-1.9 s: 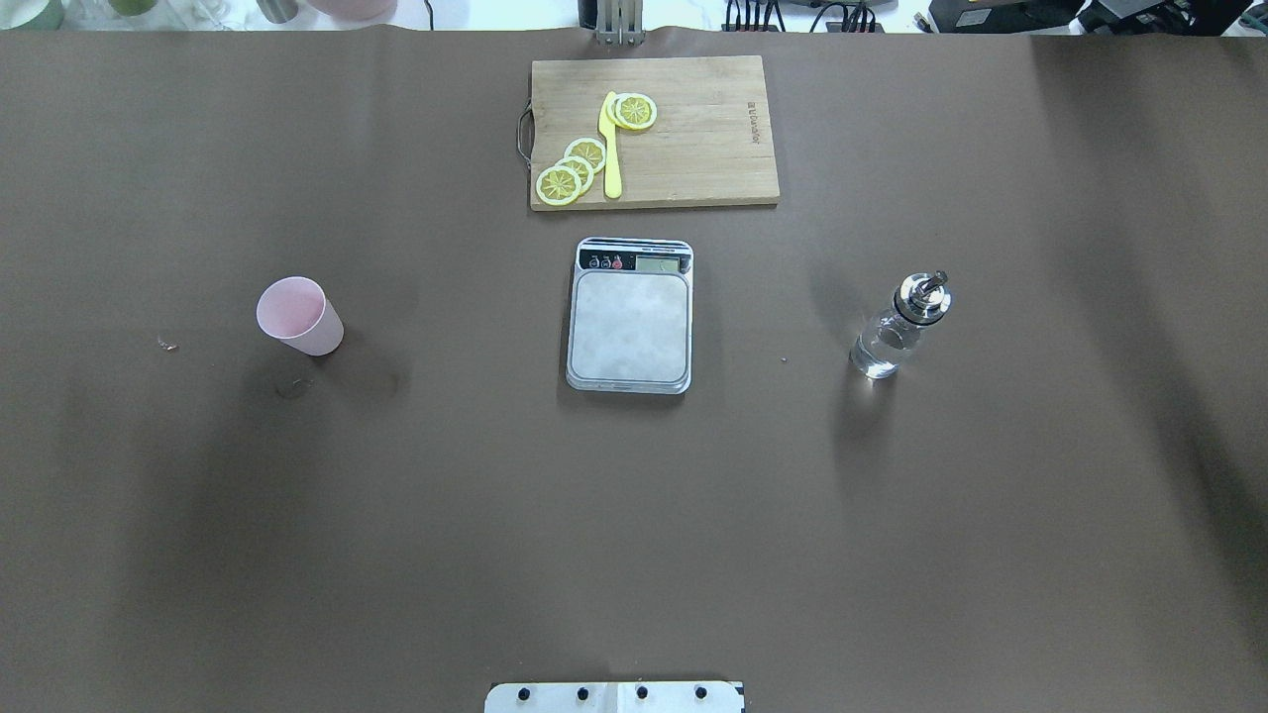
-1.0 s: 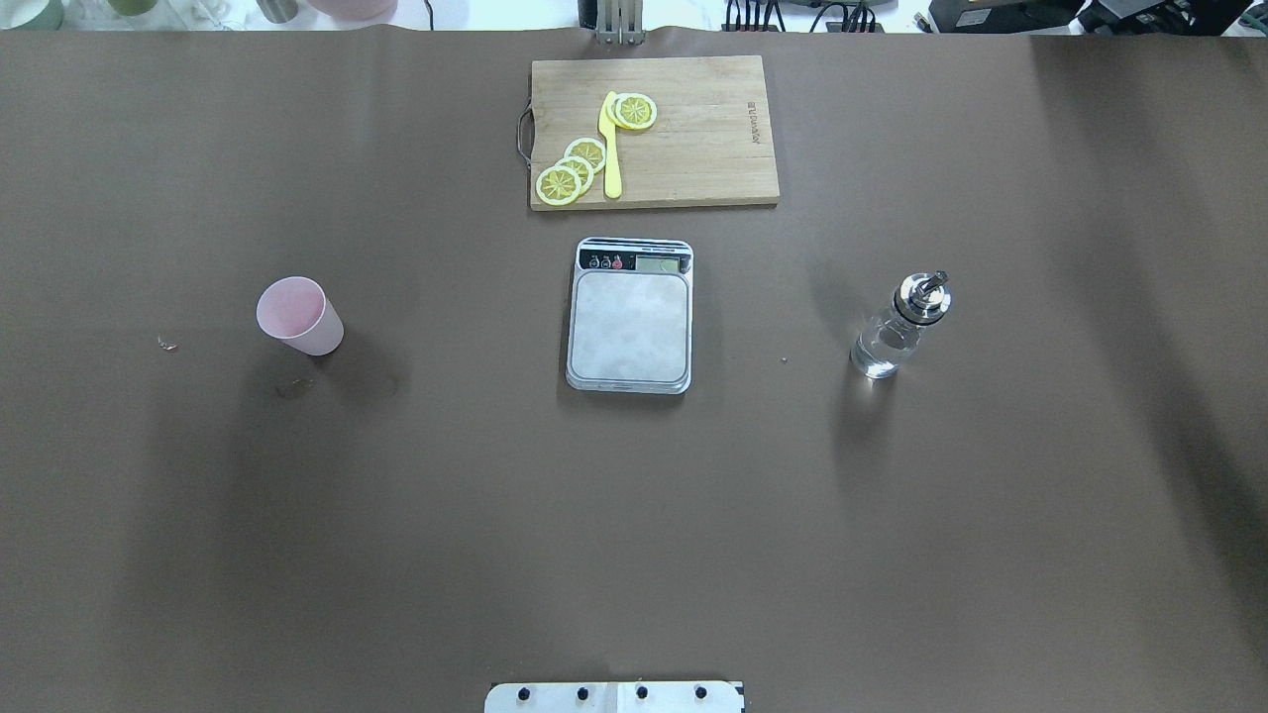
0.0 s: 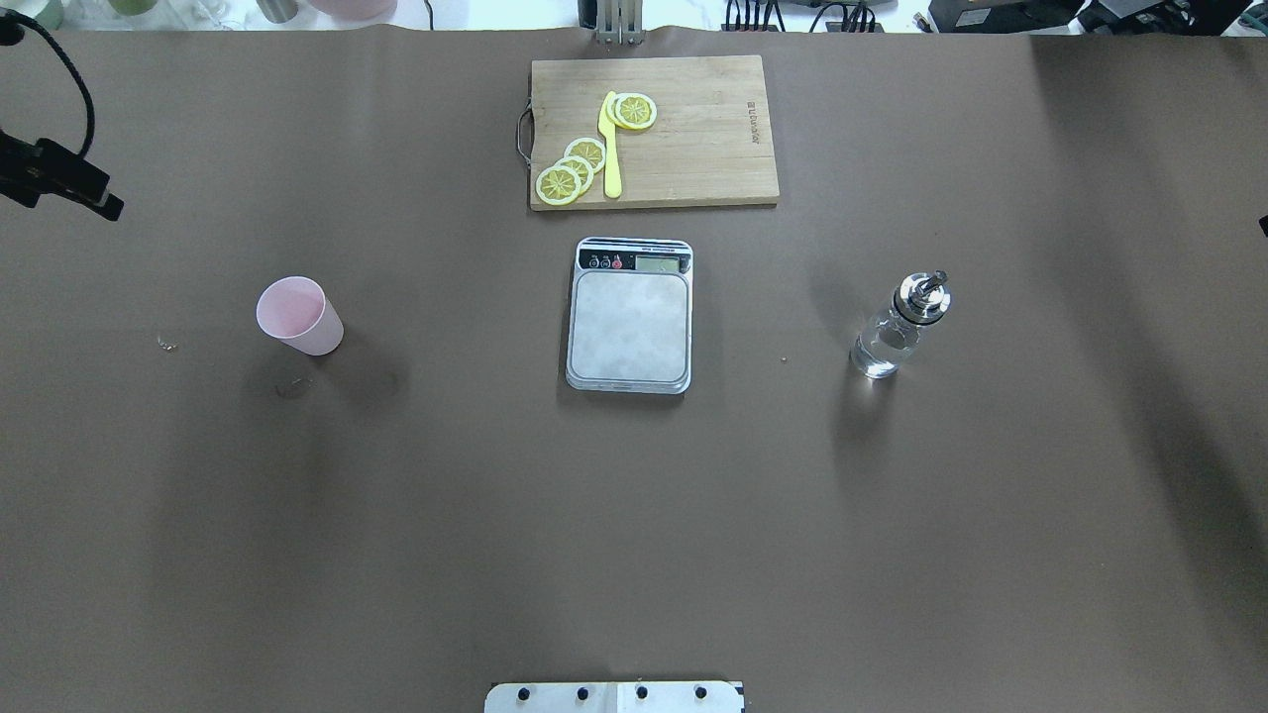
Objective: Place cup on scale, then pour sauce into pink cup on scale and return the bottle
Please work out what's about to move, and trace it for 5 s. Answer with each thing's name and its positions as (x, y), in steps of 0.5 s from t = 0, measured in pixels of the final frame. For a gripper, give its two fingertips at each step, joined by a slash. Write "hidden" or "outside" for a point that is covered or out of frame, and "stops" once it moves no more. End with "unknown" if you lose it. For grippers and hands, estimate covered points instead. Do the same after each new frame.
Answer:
pink plastic cup: (299, 317) (299, 317) (299, 317) (299, 317) (299, 317) (299, 317) (299, 317) (340, 296) (381, 275) (478, 267) (576, 273)
robot's left gripper: (75, 212)/(153, 223) (175, 263)/(252, 271) (202, 285)/(272, 294) (229, 286)/(281, 291) (242, 289)/(292, 291) (249, 294)/(292, 297) (261, 306)/(295, 309) (285, 307)/(287, 307) (344, 279)/(346, 278) (440, 271)/(443, 270) (543, 279)/(546, 279)
robot's right gripper: (1256, 225)/outside (1233, 222)/outside (1231, 228)/outside (1232, 232)/outside (1232, 233)/outside (1232, 234)/outside (1231, 234)/outside stops

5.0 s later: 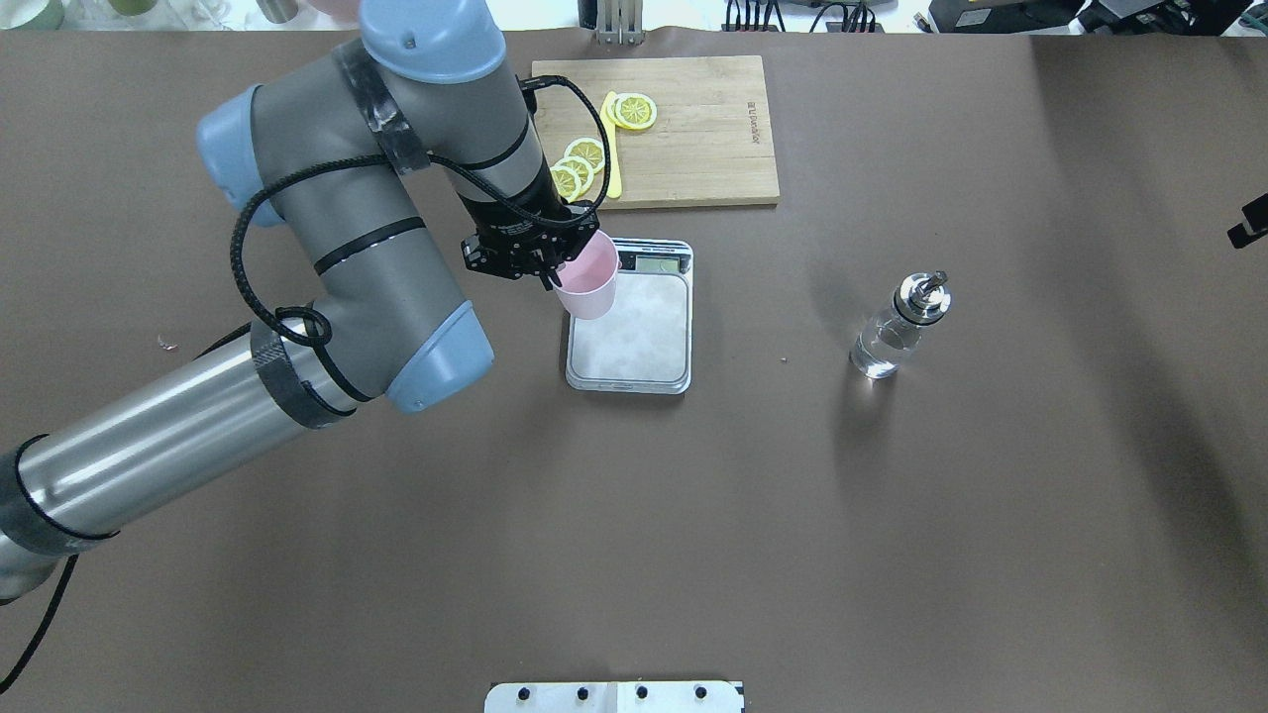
pink plastic cup: (584, 273) (604, 285) (624, 297) (640, 305) stops
robot's left gripper: (548, 280)/(551, 279) (586, 287)/(588, 287) (591, 304)/(594, 303) (605, 309)/(607, 309) (604, 310)/(608, 309) (583, 304)/(636, 289) (484, 279)/(565, 260) (332, 225)/(415, 221) (218, 190)/(300, 199) (189, 183)/(272, 194) (185, 181)/(268, 192)
robot's right gripper: (1235, 244)/outside (1237, 247)/outside (1238, 249)/outside (1239, 249)/outside (1239, 250)/outside (1239, 249)/outside (1240, 243)/outside (1251, 274)/outside (1194, 318)/(1247, 284) (1124, 336)/(1166, 291) (1055, 334)/(1098, 285)

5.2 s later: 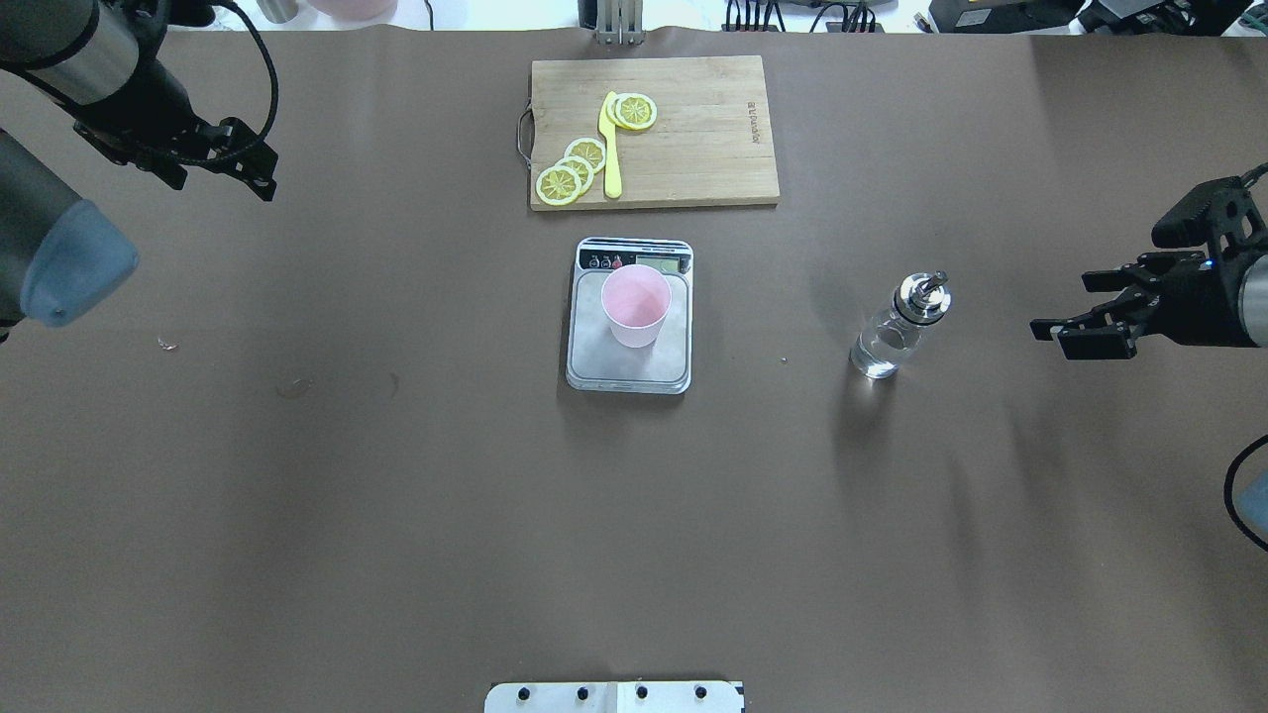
robot's right gripper: (1034, 329)/(1082, 284) (1015, 335)/(1068, 296) (1041, 356)/(1095, 308) (1037, 343)/(1094, 288) (971, 360)/(1025, 304) (941, 386)/(993, 329) (921, 395)/(976, 338) (904, 395)/(954, 340) (900, 391)/(949, 335) (908, 364)/(961, 312) (901, 356)/(954, 306)

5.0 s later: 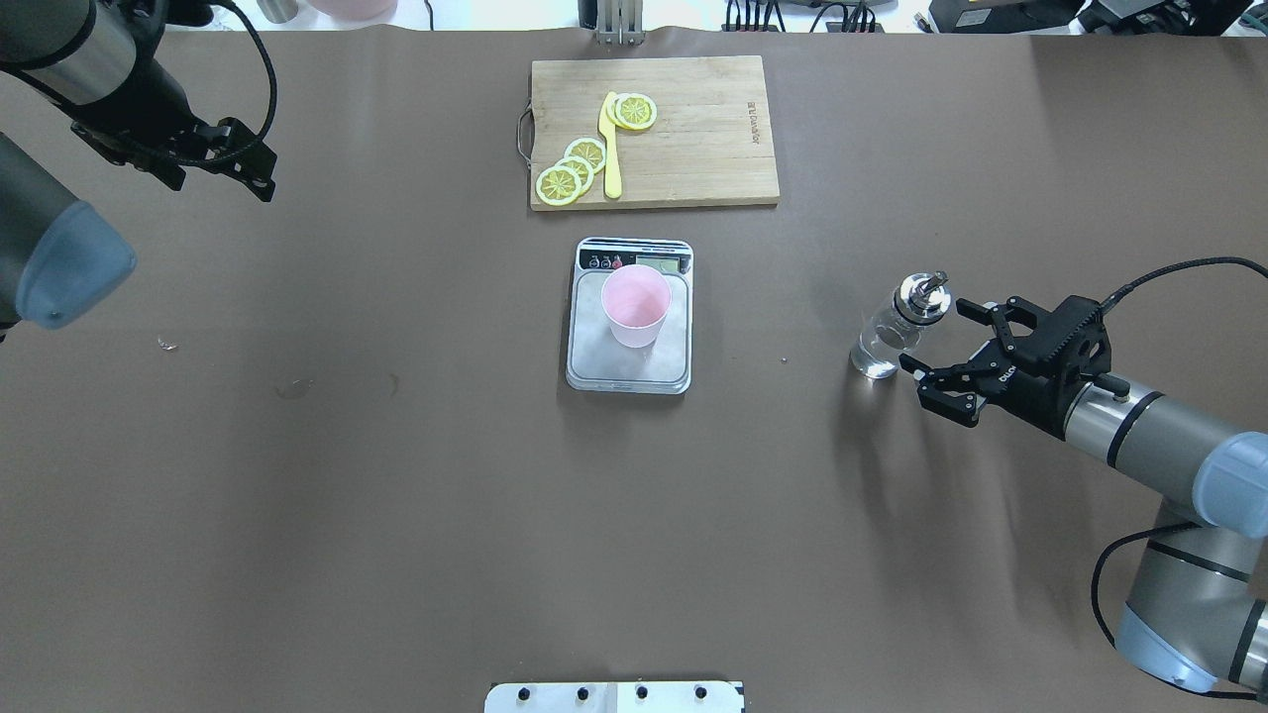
robot's right gripper: (900, 356)/(953, 306) (882, 356)/(936, 308) (887, 349)/(944, 303) (892, 338)/(953, 296) (877, 341)/(939, 301) (861, 345)/(923, 305) (863, 345)/(923, 305) (860, 342)/(919, 304) (859, 336)/(917, 300) (851, 333)/(909, 299) (851, 332)/(907, 299)

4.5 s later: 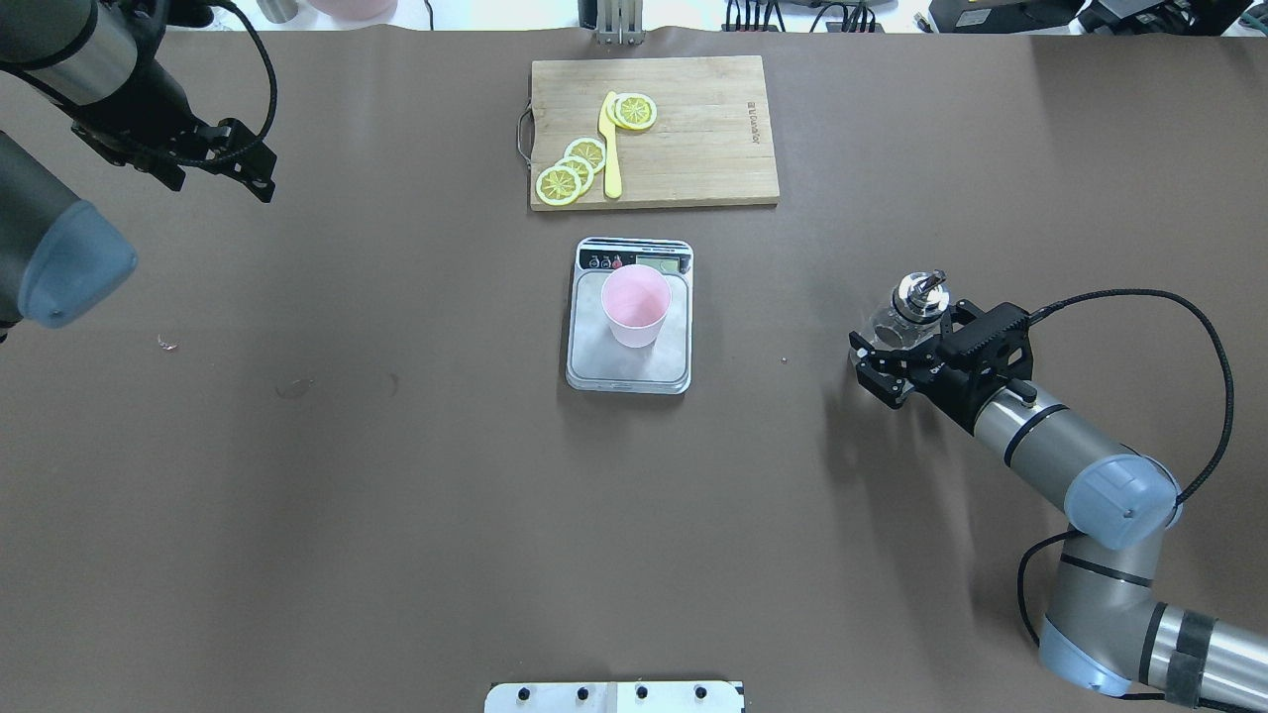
glass bottle with metal spout: (900, 327) (898, 326) (897, 325) (898, 321) (906, 310) (912, 295) (917, 276) (927, 264) (913, 258) (888, 257) (870, 257)
robot's left gripper: (183, 182)/(266, 194) (184, 182)/(266, 194) (184, 182)/(266, 193) (184, 182)/(266, 193) (184, 182)/(266, 193) (184, 182)/(266, 193) (182, 183)/(265, 195) (179, 187)/(261, 198) (156, 193)/(236, 210) (99, 205)/(175, 231) (42, 217)/(116, 248)
robot's right gripper: (851, 333)/(909, 299) (851, 332)/(907, 299) (853, 327)/(903, 298) (855, 322)/(898, 296) (864, 315)/(908, 290) (868, 296)/(915, 271) (880, 285)/(931, 257) (902, 283)/(954, 247) (901, 275)/(951, 233) (863, 275)/(909, 229) (846, 278)/(885, 229)

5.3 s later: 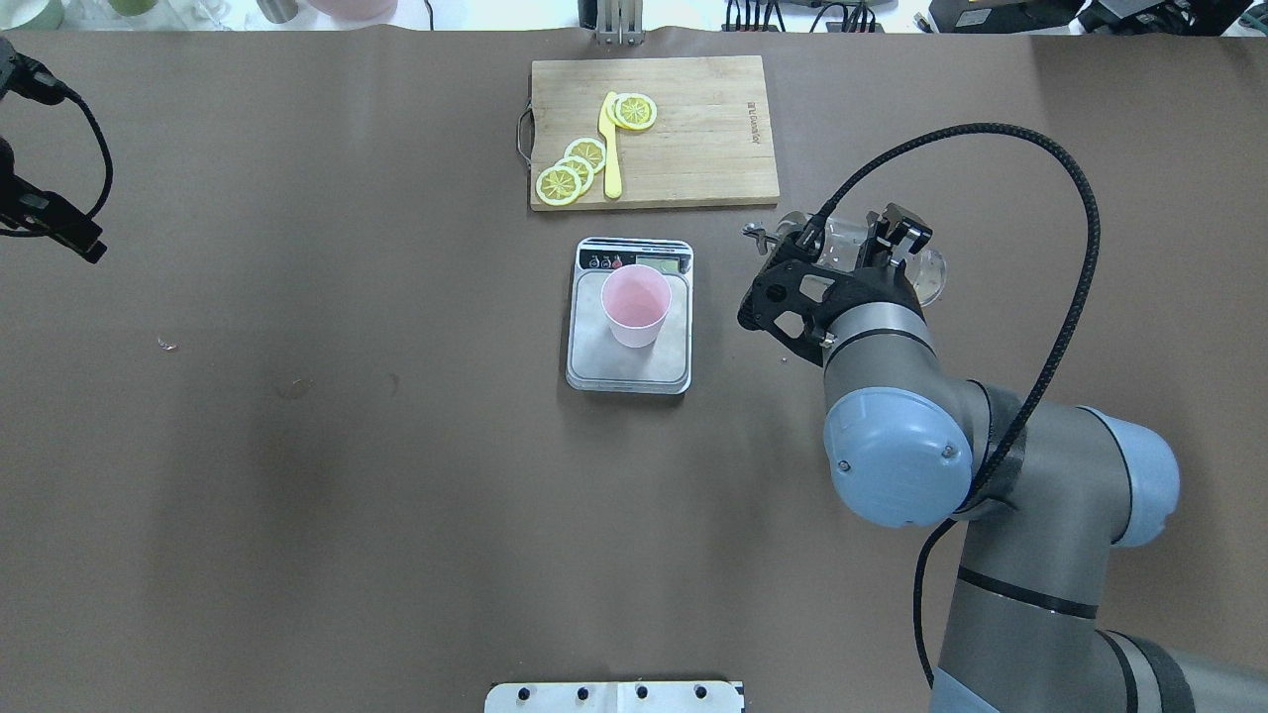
glass bottle with metal spout: (858, 255) (840, 252) (825, 245) (796, 239) (774, 234) stops
robot's left gripper: (21, 221)/(94, 253) outside/(67, 259) outside/(39, 268) outside/(33, 270) stops
robot's right gripper: (838, 273)/(875, 221) (826, 268)/(858, 216) (816, 259)/(844, 208) (790, 252)/(816, 202) (774, 248)/(797, 198) (765, 252)/(784, 203) (770, 256)/(787, 207) (776, 258)/(790, 209) (781, 259)/(792, 210) (781, 255)/(791, 206) (783, 248)/(788, 198)

